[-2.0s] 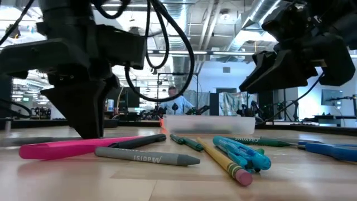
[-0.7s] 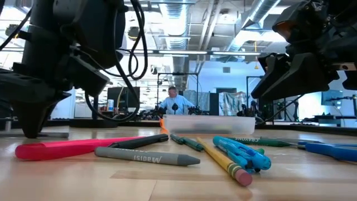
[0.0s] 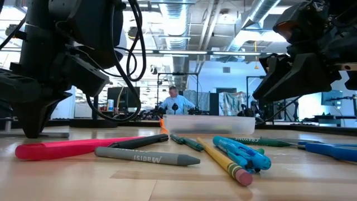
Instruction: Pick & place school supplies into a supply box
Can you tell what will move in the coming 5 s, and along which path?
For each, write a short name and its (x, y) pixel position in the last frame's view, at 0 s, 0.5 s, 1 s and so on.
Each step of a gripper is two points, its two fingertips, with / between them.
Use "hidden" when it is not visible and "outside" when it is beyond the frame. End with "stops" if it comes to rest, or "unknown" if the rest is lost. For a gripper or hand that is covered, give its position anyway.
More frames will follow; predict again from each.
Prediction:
gray pen: (19, 135) (21, 135) (44, 133) (63, 132) (64, 133) (65, 135) (64, 135) (63, 135) (63, 135) (83, 126) (129, 107)
robot's left gripper: (39, 140)/(37, 141) (40, 135)/(39, 135) (76, 129)/(76, 129) (86, 130)/(83, 132) (67, 130)/(60, 135) (60, 143)/(51, 149) (58, 148)/(51, 151) (59, 148)/(58, 149) (66, 146)/(65, 147) (80, 136)/(79, 136) (137, 103)/(137, 103)

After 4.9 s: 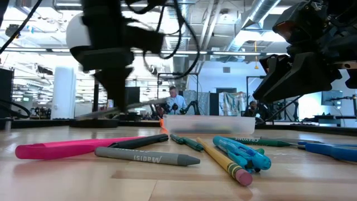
gray pen: (122, 109) (160, 100) (199, 92) (197, 108) (196, 125) (195, 130) stops
robot's left gripper: (124, 110)/(124, 111) (177, 92)/(177, 93) (198, 93)/(198, 93) (198, 103)/(198, 103) (194, 112)/(193, 113) (198, 99)/(198, 104) (188, 82)/(184, 85) (138, 71)/(135, 80) (115, 62)/(117, 68) outside (170, 51)/(169, 52)
robot's right gripper: (264, 99)/(255, 97) (288, 94)/(274, 91) (294, 84)/(281, 80) (289, 81)/(278, 79) (290, 82)/(279, 80) (286, 93)/(278, 91) (289, 103)/(283, 104) (291, 121)/(285, 120) (288, 116)/(283, 116) (286, 115)/(282, 116) (285, 113)/(281, 115)

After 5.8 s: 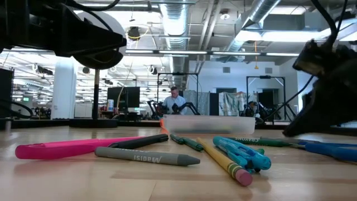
brown crayon: (292, 141) (298, 141) (308, 141) (319, 141) (322, 141) (322, 141) (322, 141) (289, 122) (233, 92) (220, 102) (214, 113)
robot's left gripper: (126, 41)/(123, 38) (126, 41)/(123, 39) (126, 42)/(123, 40) (126, 42)/(123, 40) (126, 42)/(123, 40) (126, 43)/(123, 41) (126, 43)/(123, 42) (126, 45)/(123, 44) (126, 45)/(123, 44) (125, 51)/(122, 50) (125, 52)/(122, 51)
robot's right gripper: (287, 136)/(285, 136) (293, 148)/(291, 146) (307, 152)/(306, 151) (322, 148)/(322, 148) (326, 150)/(326, 149) (330, 152)/(328, 151) (324, 149)/(323, 149) (284, 123)/(283, 123) (223, 89)/(223, 89) (209, 101)/(209, 101) (208, 105)/(208, 104)

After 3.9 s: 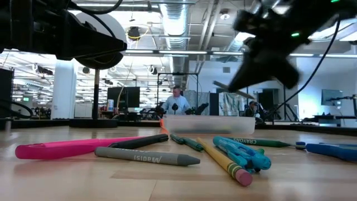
pink pen: (79, 147) (79, 147) (79, 147) (79, 147) (79, 147) (79, 147) (79, 147) (79, 147) (81, 146) (86, 144) (91, 142)
brown crayon: (234, 90) (221, 101) (214, 112) (215, 124) (215, 131) stops
black pen: (138, 142) (138, 142) (138, 142) (138, 142) (138, 142) (138, 142) (138, 142) (138, 142) (141, 143) (150, 143) (159, 144)
dark green crayon: (177, 139) (177, 139) (177, 139) (177, 139) (177, 139) (177, 139) (177, 139) (177, 139) (178, 139) (182, 139) (186, 139)
robot's left gripper: (126, 45)/(123, 44) (126, 50)/(123, 48) (125, 52)/(122, 51) (125, 54)/(122, 52) (119, 53)/(110, 46) (115, 54)/(105, 44) (111, 87)/(106, 81) (112, 109)/(109, 105) (111, 123)/(108, 122) (100, 152)/(97, 156) (86, 164)/(84, 167)
robot's right gripper: (229, 90)/(229, 90) (211, 99)/(211, 99) (208, 105)/(208, 104) (207, 104)/(209, 102) (210, 92)/(210, 89) (225, 89)/(223, 85) (255, 78)/(250, 73) (292, 60)/(283, 58) (298, 63)/(288, 61) stops

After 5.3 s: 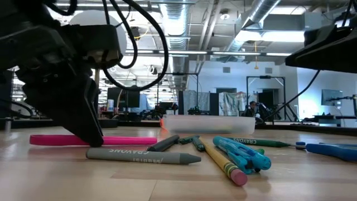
pink pen: (93, 140) (81, 138) (78, 138) (92, 130) (150, 101) (183, 97) (192, 104) (195, 124) (195, 128) stops
robot's left gripper: (78, 165)/(76, 167) (61, 164)/(58, 165) (73, 153)/(71, 154) (98, 133)/(98, 134) (161, 92)/(162, 93) (194, 91)/(195, 92) (194, 105)/(195, 106) (197, 101)/(198, 103) (198, 93)/(200, 97) (165, 87)/(162, 91) (139, 62)/(137, 69)
robot's right gripper: (295, 64)/(286, 63) (284, 72)/(277, 71) (283, 81)/(276, 79) (284, 83)/(277, 81) (284, 83)/(276, 81) (284, 85)/(277, 83) (285, 87)/(277, 86) (280, 88)/(273, 87) (279, 92)/(273, 91) (292, 94)/(283, 95) (309, 67)/(303, 74)

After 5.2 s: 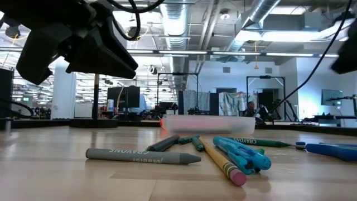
robot's left gripper: (137, 68)/(135, 75) (142, 75)/(140, 81) (142, 75)/(141, 81) (142, 75)/(141, 81) (142, 77)/(140, 83) (142, 76)/(141, 82) (142, 78)/(140, 84) stops
robot's right gripper: (345, 58)/(336, 69) outside outside outside outside outside outside outside outside outside outside

